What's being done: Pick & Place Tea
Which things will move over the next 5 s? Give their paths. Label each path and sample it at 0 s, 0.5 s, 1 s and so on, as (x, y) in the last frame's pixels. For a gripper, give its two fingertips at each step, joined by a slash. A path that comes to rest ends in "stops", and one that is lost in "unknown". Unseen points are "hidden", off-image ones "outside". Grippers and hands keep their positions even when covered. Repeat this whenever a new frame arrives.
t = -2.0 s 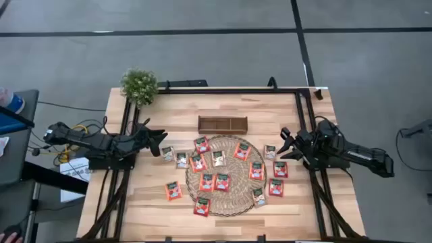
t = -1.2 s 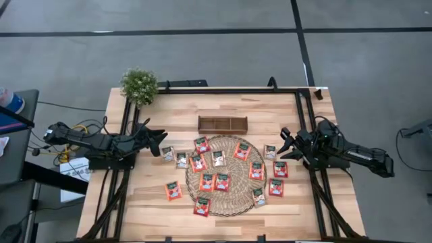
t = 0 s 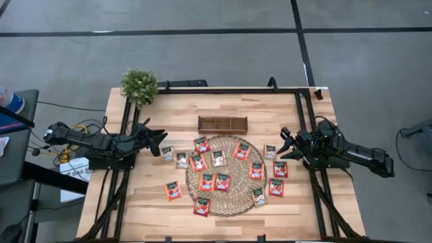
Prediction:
robot's right gripper: (280, 158)/(277, 154) (280, 158)/(277, 154) (279, 156)/(276, 153) (272, 132)/(271, 129) (272, 130)/(272, 127) (273, 124)/(273, 122) (286, 111)/(286, 108) (274, 130)/(276, 127) (276, 141)/(279, 138) (273, 145)/(276, 137) (273, 149)/(276, 141)

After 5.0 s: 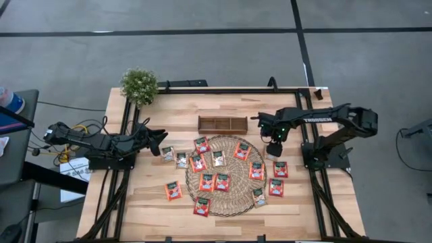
robot's left gripper: (166, 130)/(168, 133) (166, 130)/(168, 133) (166, 130)/(168, 133) (166, 130)/(168, 133) (166, 130)/(168, 133) (166, 130)/(168, 133) (166, 130)/(168, 133) (166, 130)/(168, 133) (170, 139)/(171, 142) (171, 145)/(172, 148) (171, 144)/(172, 148)
robot's right gripper: (273, 149)/(276, 141) (274, 153)/(276, 145) (270, 151)/(273, 143) (268, 149)/(270, 142) (268, 148)/(270, 143) (268, 146)/(268, 146) (268, 141)/(268, 141) (256, 129)/(256, 129) (245, 116)/(245, 116) (234, 111)/(234, 111) (235, 111)/(235, 111)

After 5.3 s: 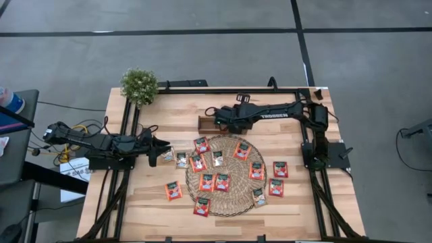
robot's right gripper: (238, 109)/(238, 109) (237, 113)/(237, 113) (234, 112)/(234, 112) (235, 111)/(235, 111) (236, 112)/(236, 112) (235, 116)/(236, 114) stops

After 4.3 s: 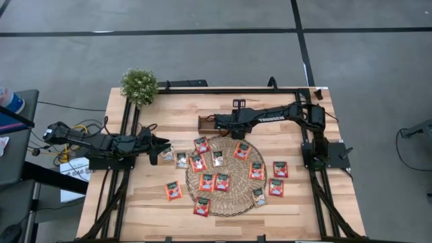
robot's right gripper: (237, 117)/(238, 114) (237, 118)/(237, 115) (237, 116)/(238, 109) (238, 118)/(239, 108) (256, 135)/(258, 123) (267, 152)/(267, 140) (281, 163)/(281, 151) (277, 163)/(278, 153) (270, 164)/(271, 154) (265, 183)/(264, 173) (259, 190)/(256, 179)

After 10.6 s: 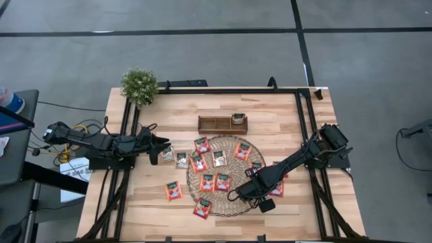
robot's right gripper: (256, 193)/(256, 193) (254, 184)/(254, 184) (241, 135)/(241, 135) (242, 118)/(242, 118) (242, 117)/(242, 117) (242, 117)/(242, 117) (241, 116)/(241, 116) (242, 117)/(242, 117) (243, 119)/(243, 119) stops

